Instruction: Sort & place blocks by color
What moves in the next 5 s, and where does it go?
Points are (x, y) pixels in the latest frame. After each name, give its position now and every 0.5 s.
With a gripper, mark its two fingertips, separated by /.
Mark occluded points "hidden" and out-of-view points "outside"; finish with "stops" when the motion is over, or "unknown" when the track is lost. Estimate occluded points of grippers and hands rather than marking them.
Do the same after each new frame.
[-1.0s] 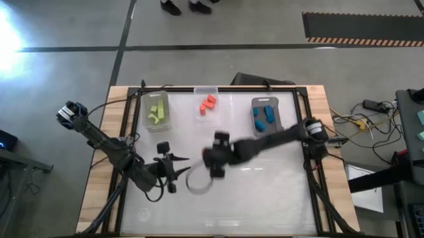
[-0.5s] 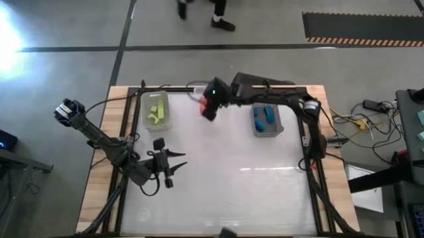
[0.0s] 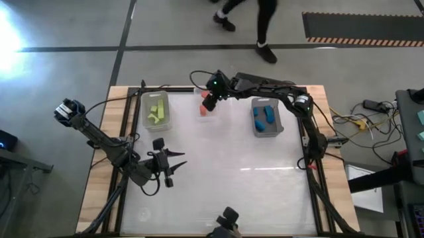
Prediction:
robot's left gripper: (185, 154)/(187, 161) (185, 154)/(186, 160) (187, 156)/(189, 162) (188, 152)/(188, 153) (176, 138)/(176, 138) (170, 139)/(170, 139) (169, 138)/(169, 138) (170, 139)/(170, 139) (171, 140)/(171, 140) stops
robot's right gripper: (207, 97)/(210, 92) (203, 112)/(206, 104) (212, 148)/(213, 138) (231, 144)/(232, 134) (245, 133)/(246, 123) (257, 133)/(259, 124) (265, 133)/(266, 123) (267, 134)/(268, 125) (269, 140)/(269, 131) (266, 142)/(266, 133) (266, 142)/(266, 134)

